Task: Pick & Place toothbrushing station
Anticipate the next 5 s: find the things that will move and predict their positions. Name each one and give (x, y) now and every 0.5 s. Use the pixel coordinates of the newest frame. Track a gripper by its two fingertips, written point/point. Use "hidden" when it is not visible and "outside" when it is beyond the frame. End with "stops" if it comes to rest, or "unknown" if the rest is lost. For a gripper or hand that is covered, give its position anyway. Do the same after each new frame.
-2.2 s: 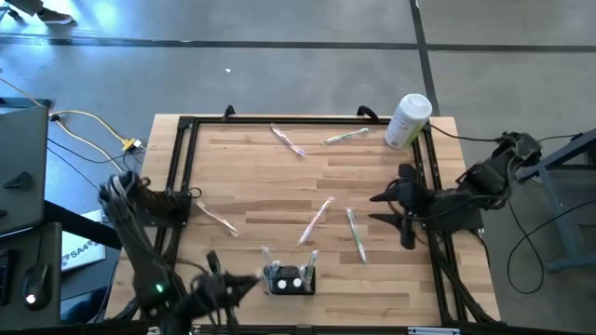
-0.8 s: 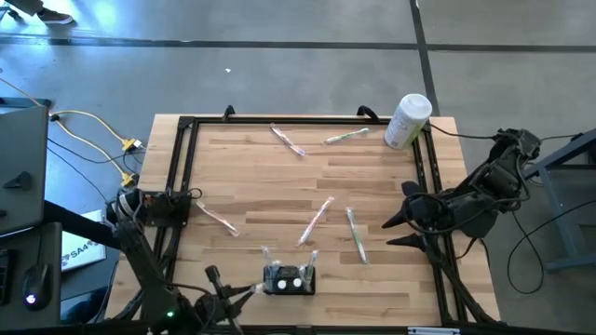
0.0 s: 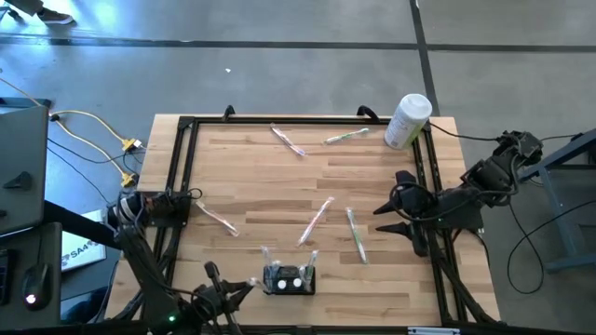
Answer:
wrapped pale toothbrush: (260, 286) (269, 278) stops
robot's left gripper: (257, 281)/(257, 281) (265, 274)/(265, 274) (267, 276)/(267, 276) (268, 275)/(268, 275) (272, 278)/(272, 278) (274, 281)/(274, 282) (273, 280)/(277, 287) (272, 280)/(276, 289) (265, 272)/(268, 282) (236, 229)/(238, 236) (200, 215)/(208, 215)
robot's right gripper: (375, 229)/(373, 215) (375, 230)/(373, 216) (376, 232)/(373, 217) (376, 231)/(373, 217) (374, 232)/(371, 217) (371, 229)/(368, 214) (370, 229)/(367, 215) (369, 229)/(366, 214) (369, 229)/(366, 214) (364, 216)/(363, 201) (361, 210)/(361, 196)

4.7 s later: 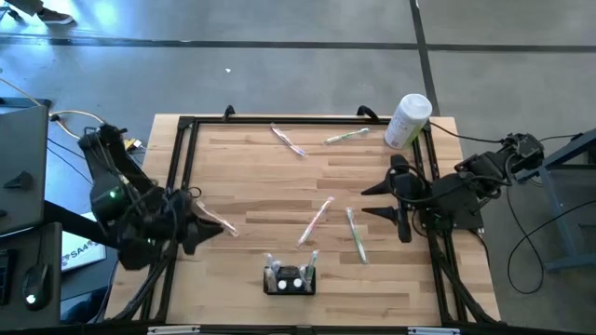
wrapped red and white toothbrush: (218, 219) (218, 219) (218, 219) (218, 219) (218, 219) (217, 219) (216, 219) (216, 220) (225, 208) (249, 181) (280, 196)
robot's left gripper: (223, 224)/(226, 228) (201, 202)/(209, 202) (203, 212)/(211, 210) (218, 218)/(225, 215) (214, 216)/(221, 211) (214, 222)/(221, 218) (212, 222)/(219, 218) (211, 222)/(212, 222) (230, 210)/(230, 210) (249, 177)/(249, 178) (283, 205)/(283, 206)
robot's right gripper: (362, 210)/(361, 196) (361, 211)/(361, 197) (346, 225)/(347, 211) (341, 232)/(342, 218) (346, 237)/(346, 223) (349, 236)/(349, 222) (349, 232)/(349, 218) (349, 231)/(349, 218) (348, 231)/(349, 217) (340, 224)/(340, 209) (334, 213)/(335, 197)

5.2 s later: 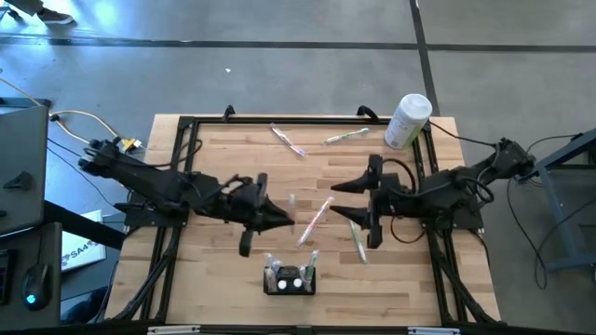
wrapped red and white toothbrush: (292, 214) (298, 225) (303, 228) (306, 228) (306, 230) (325, 239) (360, 242) (369, 249) (360, 255) (340, 260) (325, 263)
robot's left gripper: (295, 219)/(295, 220) (303, 229)/(303, 230) (307, 233)/(307, 234) (307, 233)/(307, 234) (307, 227)/(307, 233) (308, 222)/(306, 240) (302, 240)/(296, 258) (304, 238)/(299, 256) (303, 233)/(300, 252) (293, 242)/(291, 261) (293, 241)/(291, 261)
robot's right gripper: (330, 206)/(331, 189) (311, 220)/(310, 195) (305, 226)/(302, 201) (303, 224)/(301, 209) (302, 219)/(302, 218) (324, 230)/(324, 229) (361, 229)/(361, 228) (378, 236)/(378, 236) (359, 256)/(359, 255) (339, 256)/(339, 255) (324, 250)/(324, 249)

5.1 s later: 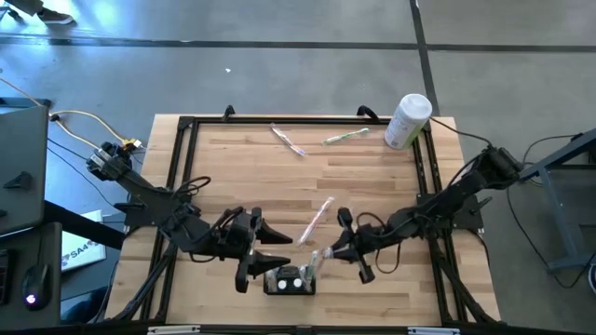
wrapped red and white toothbrush: (322, 263) (312, 262) (309, 265) (307, 266) stops
robot's left gripper: (293, 242)/(291, 261) (293, 242)/(291, 261) (293, 242)/(291, 261) (293, 242)/(291, 261) (293, 242)/(291, 261) (293, 242)/(292, 261) (293, 244)/(291, 263) (293, 247)/(290, 266) (292, 254)/(288, 274) stops
robot's right gripper: (321, 255)/(321, 255) (310, 251)/(310, 250) (311, 253)/(311, 253) (308, 262)/(308, 261) (306, 263)/(306, 262) (306, 263)/(306, 259) (310, 266)/(308, 252) (339, 251)/(336, 238) (360, 234)/(365, 226) (352, 230)/(364, 219) (349, 229)/(361, 219)

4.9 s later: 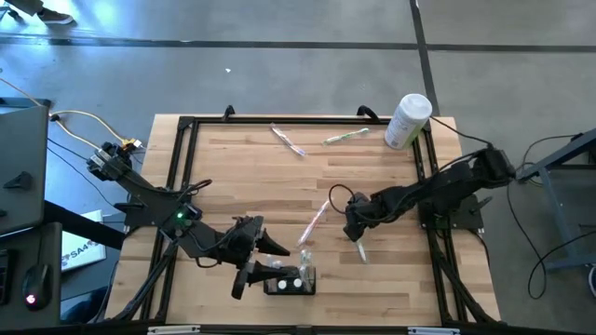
wrapped green toothbrush: (357, 235) (357, 235) (365, 231) (370, 229) (349, 226) (365, 251) (343, 277) (323, 291) (309, 297) (305, 288) (302, 278)
robot's left gripper: (291, 254)/(288, 273) (293, 260)/(290, 279) (293, 263)/(289, 282) (293, 263)/(289, 282) (292, 267)/(288, 286) (290, 272)/(285, 291) (283, 282)/(276, 300) (285, 280)/(278, 298) (278, 273)/(273, 291) (271, 266)/(268, 286) (270, 264)/(267, 285)
robot's right gripper: (350, 230)/(362, 219) (349, 224)/(361, 218) (358, 220)/(361, 219) (360, 221)/(360, 221) (345, 226)/(345, 226) (366, 241)/(366, 241) (341, 274)/(341, 274) (325, 284)/(325, 284) (309, 297)/(309, 297) (303, 285)/(303, 285) (300, 273)/(300, 273)

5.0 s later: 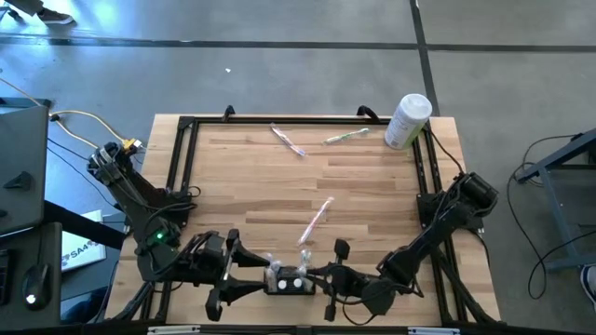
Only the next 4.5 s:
robot's right gripper: (300, 273)/(300, 273) (300, 276)/(300, 276) (295, 279)/(295, 279) (298, 277)/(298, 277) (301, 279)/(302, 279) (305, 280)/(305, 280) (305, 281)/(305, 281) (304, 283)/(304, 282) (304, 289)/(305, 280) (305, 292)/(307, 279)

